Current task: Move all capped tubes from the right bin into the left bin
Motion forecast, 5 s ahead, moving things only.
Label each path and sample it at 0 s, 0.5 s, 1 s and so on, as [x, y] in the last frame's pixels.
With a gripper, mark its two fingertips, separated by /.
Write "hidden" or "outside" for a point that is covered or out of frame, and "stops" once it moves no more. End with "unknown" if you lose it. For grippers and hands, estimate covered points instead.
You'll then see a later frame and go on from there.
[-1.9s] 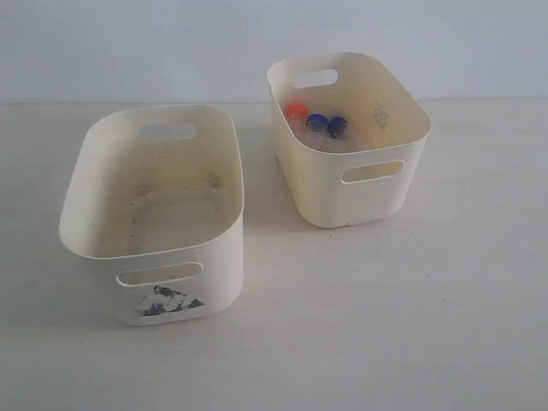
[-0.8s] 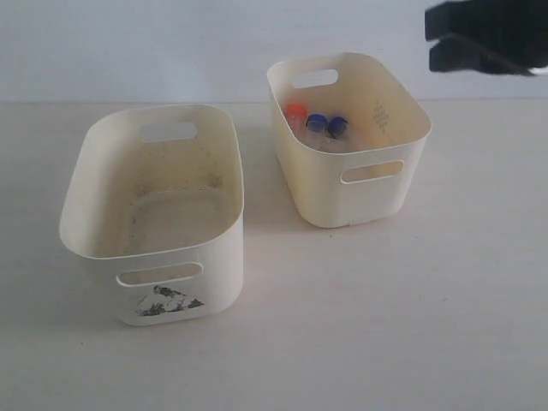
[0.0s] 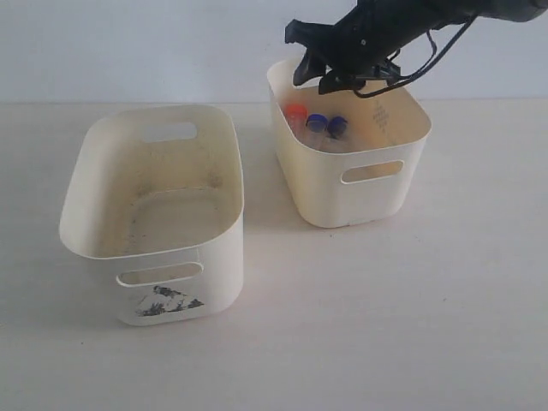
blue-capped clear tube: [313, 137] [313, 137] [315, 139] hidden hidden [321, 96] [306, 46] [220, 188] [217, 214] stops
robot's right gripper: [294, 80]/[319, 89] [305, 115]/[329, 122] [304, 124]/[329, 131] [302, 138]/[327, 145] [304, 134]/[321, 137] [309, 78]/[329, 81] [291, 27]/[314, 37] [158, 107]/[193, 115] [262, 38]/[287, 48] [297, 92]/[321, 104] [289, 116]/[311, 128]

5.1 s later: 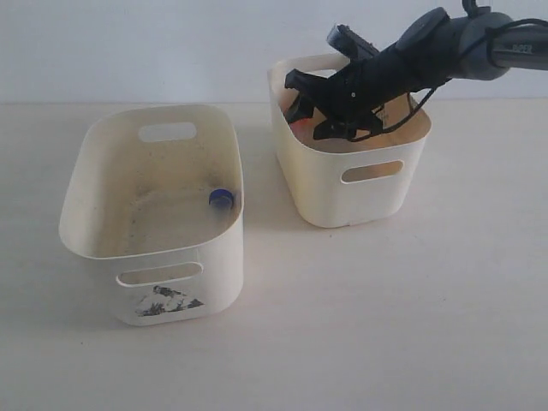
orange-capped clear tube: [329, 146] hidden hidden hidden [293, 94] [269, 106] [190, 148] [167, 231] [130, 265] stops
plain cream plastic bin: [347, 140] [347, 140] [338, 137] stops
robot's right gripper: [286, 118]/[313, 132] [287, 140]/[318, 155] [274, 138]/[304, 151] [282, 138]/[299, 145] [306, 49]/[327, 55] [258, 76]/[285, 86] [140, 141]/[173, 143] [139, 154]/[194, 155] [287, 58]/[288, 58] [314, 86]/[314, 86] [322, 112]/[325, 111]

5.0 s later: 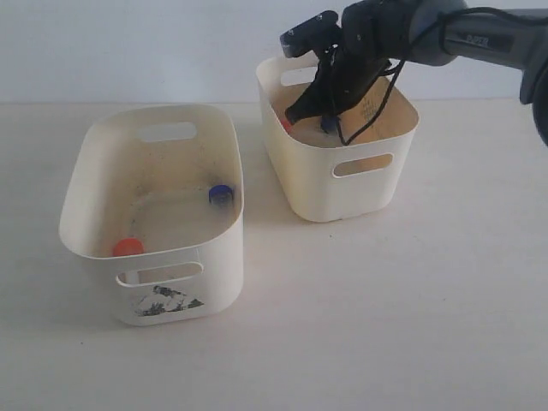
orange-capped clear tube: [302, 136] [311, 137] [314, 138] [313, 139] hidden hidden hidden [319, 135] [334, 79] hidden hidden
blue-capped clear tube: [337, 134] [337, 134] [336, 134] [335, 134] [331, 137] hidden hidden hidden [348, 139] stops
robot's right gripper: [322, 112]/[325, 111] [321, 122]/[341, 107] [319, 123]/[338, 107] [315, 102]/[336, 86] [297, 135]/[316, 119] [293, 156]/[318, 132] [307, 149]/[323, 125] [314, 149]/[325, 134] [331, 103]/[346, 88] [303, 18]/[329, 18] [176, 61]/[207, 64]

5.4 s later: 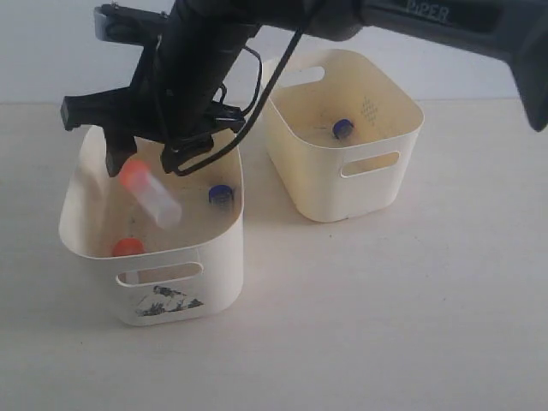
orange-capped clear tube: [150, 193] [178, 222] [191, 235] stops
blue-capped clear tube: [348, 139] [348, 139] [348, 139] [348, 139] hidden hidden hidden hidden [335, 140] hidden hidden
plain cream plastic bin: [339, 136] [339, 136] [339, 136] [339, 136] [332, 137] [327, 138] stops
robot's right gripper: [106, 165]/[159, 163] [187, 136]/[240, 123] [318, 72]/[336, 69] [329, 129]/[359, 117] [326, 136]/[352, 119] [317, 141]/[342, 121] [324, 145]/[348, 124] [343, 135]/[343, 135] [341, 90]/[341, 90] [320, 127]/[343, 116] [320, 135]/[346, 122]

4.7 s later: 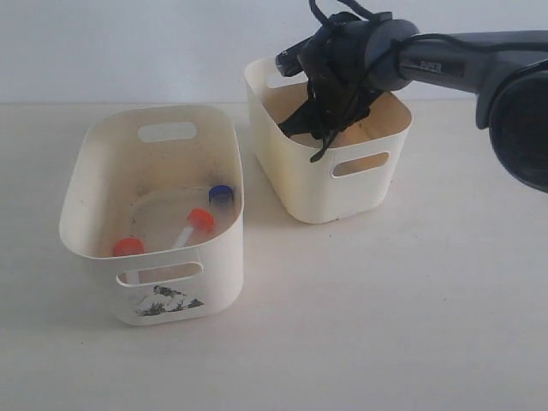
robot's right gripper: [320, 133]/[345, 121] [318, 132]/[344, 121] [307, 125]/[335, 117] [298, 120]/[326, 114] [305, 136]/[333, 124] [297, 149]/[340, 129] [307, 154]/[329, 142] [316, 147]/[330, 138] [305, 140]/[336, 120] [304, 157]/[342, 134] [305, 159]/[342, 135]

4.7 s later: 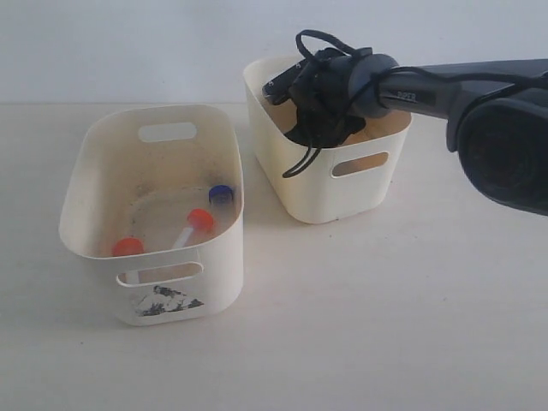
plain cream plastic bin: [326, 138] [326, 138] [326, 138] [326, 138] [326, 138] [326, 138] [326, 138] [327, 138] [333, 136] [340, 133] [348, 133]
robot's right gripper: [304, 160]/[342, 136] [309, 159]/[349, 131] [305, 161]/[351, 131] [298, 166]/[345, 139] [314, 163]/[332, 152] [322, 146]/[323, 146] [318, 74]/[318, 74] [312, 144]/[348, 122] [340, 155]/[364, 131] [352, 151]/[365, 137] [365, 137]/[380, 122]

